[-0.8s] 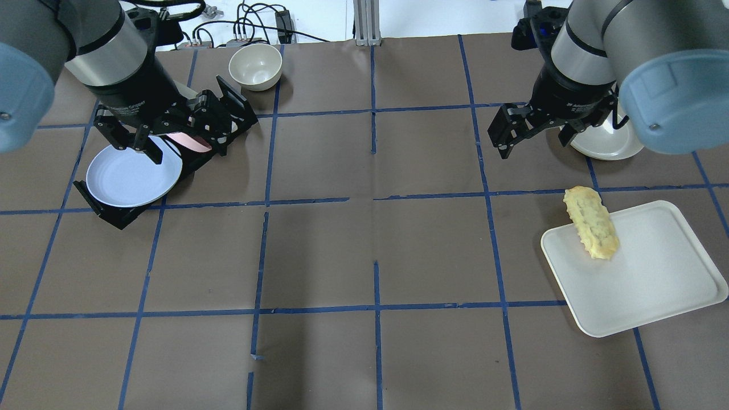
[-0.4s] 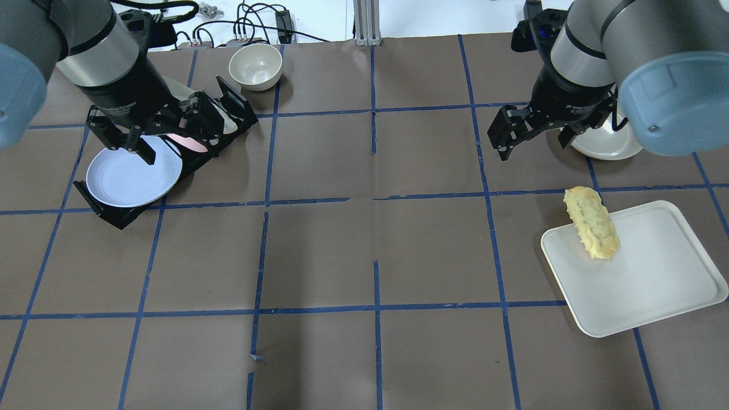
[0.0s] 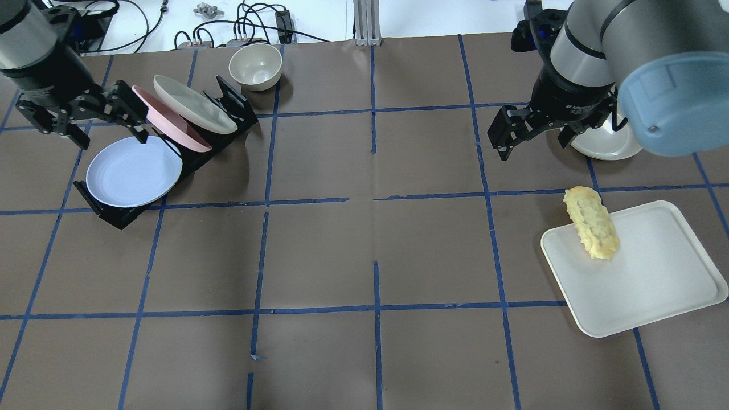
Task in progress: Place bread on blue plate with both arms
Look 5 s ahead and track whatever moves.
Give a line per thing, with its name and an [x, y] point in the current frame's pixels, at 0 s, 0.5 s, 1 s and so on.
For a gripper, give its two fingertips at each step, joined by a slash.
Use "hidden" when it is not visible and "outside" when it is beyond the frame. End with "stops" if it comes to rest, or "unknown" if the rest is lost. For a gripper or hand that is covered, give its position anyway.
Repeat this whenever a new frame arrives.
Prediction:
blue plate: [134, 171] [134, 171] [134, 171] [134, 171] [133, 170] [129, 169] [115, 168] [97, 171] [113, 180] [210, 186] [303, 178]
long yellow bread: [591, 222] [591, 222] [591, 222] [591, 222] [591, 222] [591, 222] [591, 222] [590, 224] [597, 216] [594, 190] [564, 179]
robot's left gripper: [92, 145]/[145, 140] [42, 143]/[84, 139] [62, 161]/[93, 155] [84, 167]/[110, 161] [102, 172]/[114, 168] [99, 165]/[102, 164] [82, 161]/[84, 161] [52, 161]/[55, 161] [68, 167]/[71, 166] [178, 178]/[182, 177] [287, 170]/[291, 169]
robot's right gripper: [504, 154]/[559, 144] [503, 155]/[558, 145] [503, 158]/[557, 148] [514, 164]/[566, 152] [566, 191]/[608, 176] [571, 217]/[609, 199] [582, 222]/[617, 204] [572, 235]/[605, 220] [590, 226]/[601, 221] [597, 192]/[603, 190] [566, 171]/[573, 170]

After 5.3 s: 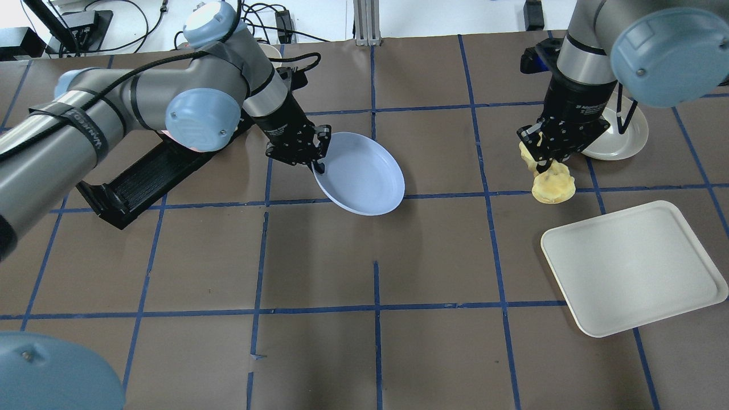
blue plate: [358, 173] [375, 183] stops
long yellow bread: [547, 172] [532, 177] [526, 181] [500, 183] [427, 180] [403, 177] [391, 176] stops
robot's left gripper: [318, 171]/[322, 170] [337, 180]/[340, 179] [308, 174]/[335, 166] [232, 158]/[279, 149] [173, 148]/[229, 148] [150, 143]/[208, 137] [151, 145]/[208, 141] [149, 148]/[207, 145] [147, 145]/[205, 141] stops
robot's right gripper: [543, 172]/[550, 171] [527, 176]/[535, 175] [522, 178]/[530, 177] [508, 184]/[515, 183] [426, 182]/[432, 180] [381, 177]/[385, 176] [366, 176]/[394, 166] [382, 166]/[422, 151] [461, 144]/[512, 129] [527, 152]/[587, 137] [535, 128]/[598, 113]

